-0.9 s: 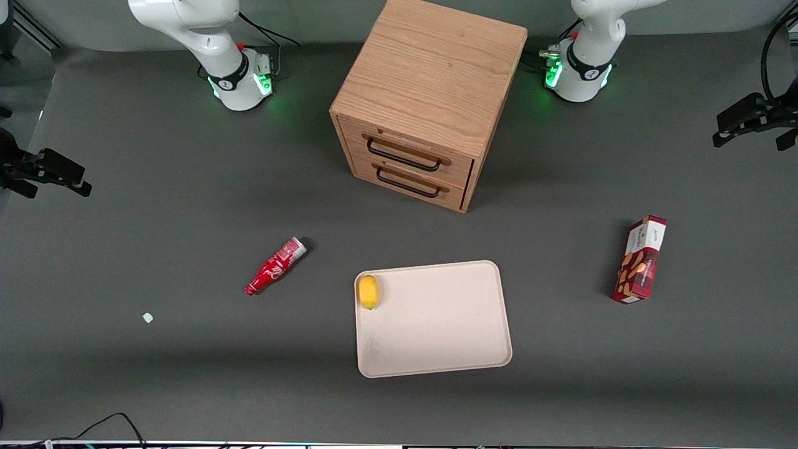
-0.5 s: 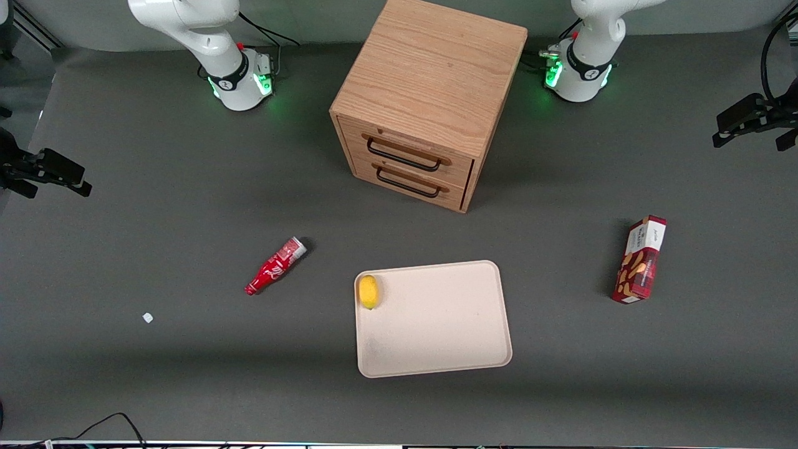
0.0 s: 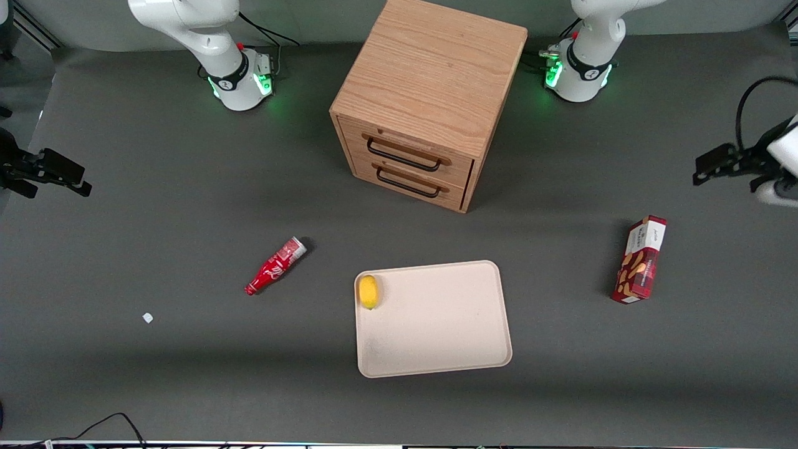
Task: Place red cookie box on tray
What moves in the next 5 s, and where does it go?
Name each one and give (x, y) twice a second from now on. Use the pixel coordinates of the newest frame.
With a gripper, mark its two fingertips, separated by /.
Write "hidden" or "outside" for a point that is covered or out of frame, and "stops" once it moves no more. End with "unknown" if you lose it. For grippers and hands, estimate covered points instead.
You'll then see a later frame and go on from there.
red cookie box: (640, 259) (640, 259) (640, 259) (640, 259) (640, 259) (640, 259) (626, 258) (612, 257) (577, 268) (528, 292) (509, 302)
gripper: (695, 182)/(748, 189) (662, 226)/(708, 235) (637, 246)/(676, 257) (629, 256)/(665, 266) (624, 257)/(655, 267) (634, 262)/(642, 265) (655, 260)/(663, 262) (648, 250)/(657, 251) (562, 274)/(571, 274) (501, 306)/(509, 305) (487, 315)/(495, 314)

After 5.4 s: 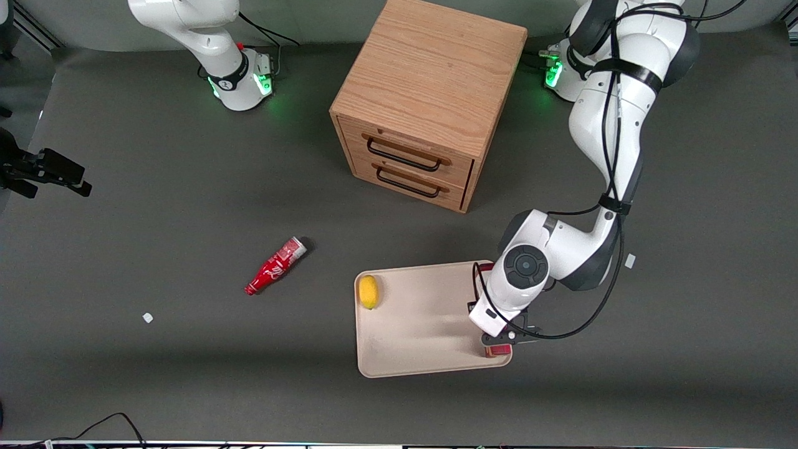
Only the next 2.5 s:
gripper: (488, 315)/(495, 314) (489, 314)/(498, 313) (475, 319)/(509, 315) (509, 332)/(548, 326) (611, 286)/(656, 280) (694, 212)/(746, 207)

